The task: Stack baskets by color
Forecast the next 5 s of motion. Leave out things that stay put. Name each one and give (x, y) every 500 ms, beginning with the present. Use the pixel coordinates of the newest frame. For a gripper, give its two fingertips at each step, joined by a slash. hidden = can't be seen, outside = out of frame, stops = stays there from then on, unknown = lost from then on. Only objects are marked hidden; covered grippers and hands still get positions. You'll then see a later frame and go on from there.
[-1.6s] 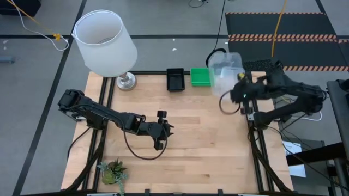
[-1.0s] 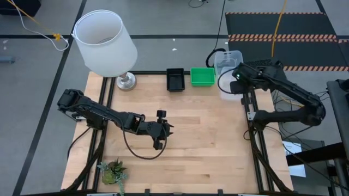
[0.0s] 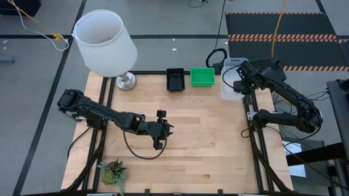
robot's left gripper: (174, 127)/(173, 132) (174, 127)/(173, 132) (174, 127)/(173, 132) (171, 121)/(170, 126) (164, 112)/(164, 117) (158, 112)/(159, 118) (155, 118)/(155, 118) (156, 119)/(156, 120) (153, 122)/(153, 122) (148, 122)/(148, 122) (147, 122)/(147, 122)
robot's right gripper: (241, 91)/(241, 91) (241, 93)/(241, 92) (240, 94)/(240, 89) (229, 87)/(232, 83) (215, 90)/(215, 89) (209, 104)/(209, 104) (210, 117)/(210, 117) (211, 125)/(211, 125) (213, 125)/(213, 125) (215, 123)/(215, 123) (219, 120)/(219, 120)

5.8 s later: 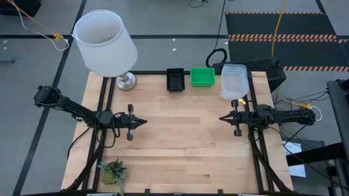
robot's left gripper: (147, 122)/(147, 122) (145, 123)/(144, 123) (140, 120)/(140, 120) (138, 118)/(138, 118) stops

